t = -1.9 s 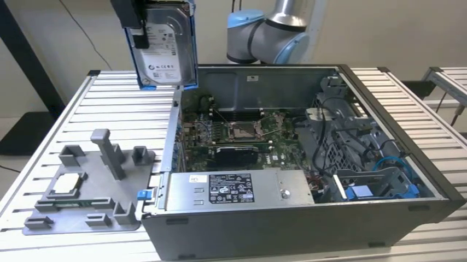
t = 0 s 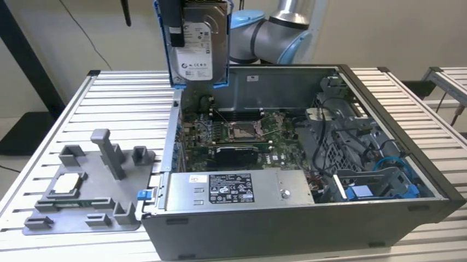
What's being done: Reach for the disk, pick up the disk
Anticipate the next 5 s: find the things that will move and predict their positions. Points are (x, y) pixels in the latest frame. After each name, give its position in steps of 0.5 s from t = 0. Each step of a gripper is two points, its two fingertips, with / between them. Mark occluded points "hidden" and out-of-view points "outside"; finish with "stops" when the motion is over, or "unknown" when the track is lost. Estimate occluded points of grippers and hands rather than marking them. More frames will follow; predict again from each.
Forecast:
hard drive in blue caddy: (196, 43) (197, 34) (197, 27) (199, 26) (206, 25) (218, 25) (229, 25) (239, 25) (249, 25) (259, 25) (270, 25)
gripper: (193, 51)/(193, 51) (194, 42)/(194, 42) (194, 34)/(194, 34) (195, 34)/(195, 34) (203, 34)/(203, 34) (214, 34)/(214, 34) (224, 34)/(224, 34) (235, 33)/(235, 33) (246, 33)/(246, 33) (255, 33)/(255, 33) (263, 33)/(263, 33)

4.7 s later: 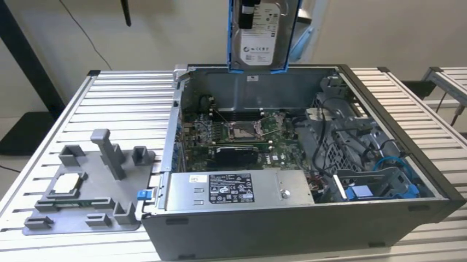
hard drive in blue caddy: (263, 25) (272, 25) (277, 25) (288, 25) (298, 25) (306, 25) (314, 25) (322, 25) (331, 25) stops
gripper: (258, 33)/(258, 33) (266, 33)/(266, 33) (272, 33)/(272, 33) (282, 32)/(282, 32) (297, 32)/(297, 32) (316, 32)/(316, 32) (321, 31)/(321, 31) stops

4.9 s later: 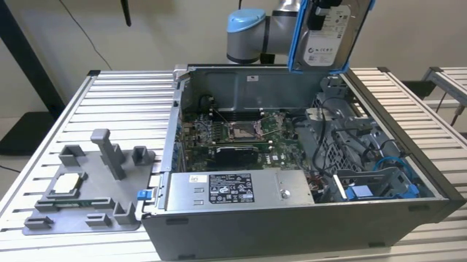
hard drive in blue caddy: (333, 27) (335, 28) (339, 31) (341, 32) (346, 35) (350, 38) (354, 41) (358, 44) (363, 48) (369, 52) (375, 57)
gripper: (323, 33)/(323, 33) (325, 35)/(325, 35) (327, 38)/(327, 38) (330, 40)/(330, 40) (333, 43)/(333, 43) (337, 48)/(337, 48) (341, 51)/(341, 51) (345, 56)/(345, 56) (348, 59)/(348, 59) (352, 63)/(352, 63) (358, 69)/(358, 69)

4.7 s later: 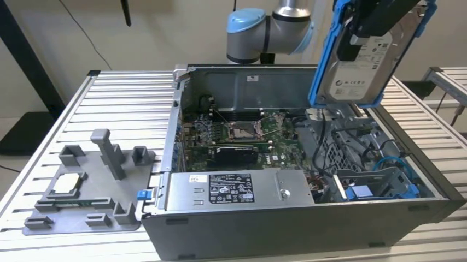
hard drive in blue caddy: (371, 54) (378, 59) (384, 64) (390, 69) (394, 73) (398, 76) (400, 78) (402, 79) (403, 80) (403, 82) (401, 87)
gripper: (355, 66)/(355, 66) (361, 72)/(361, 72) (367, 79)/(367, 79) (371, 82)/(371, 82) (375, 86)/(375, 86) (378, 89)/(378, 89) (379, 91)/(379, 91) (381, 93)/(381, 93) stops

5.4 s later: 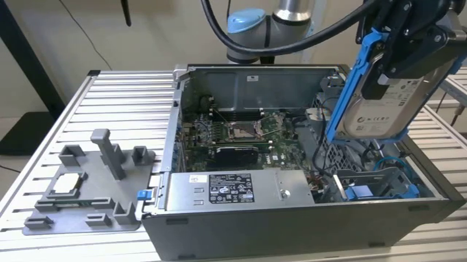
hard drive in blue caddy: (399, 90) (401, 93) (404, 96) (405, 98) (410, 106) (412, 108) (412, 108) (413, 110) (413, 112) (413, 115) (413, 120)
gripper: (378, 102)/(378, 102) (380, 106)/(380, 106) (381, 107)/(381, 107) (382, 108)/(382, 108) (387, 115)/(387, 115) (388, 117)/(388, 117) (388, 117)/(388, 117) (388, 117)/(388, 117) (388, 118)/(388, 118) (391, 124)/(391, 124) (390, 132)/(390, 132)

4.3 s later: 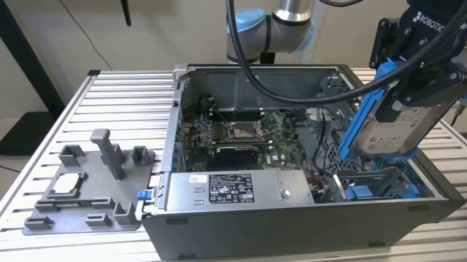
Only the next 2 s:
hard drive in blue caddy: (414, 113) (413, 118) (412, 123) (411, 129) (410, 134)
gripper: (389, 121)/(389, 121) (391, 130)/(391, 130) (389, 135)/(389, 135) (393, 138)/(393, 138) (394, 139)/(394, 139)

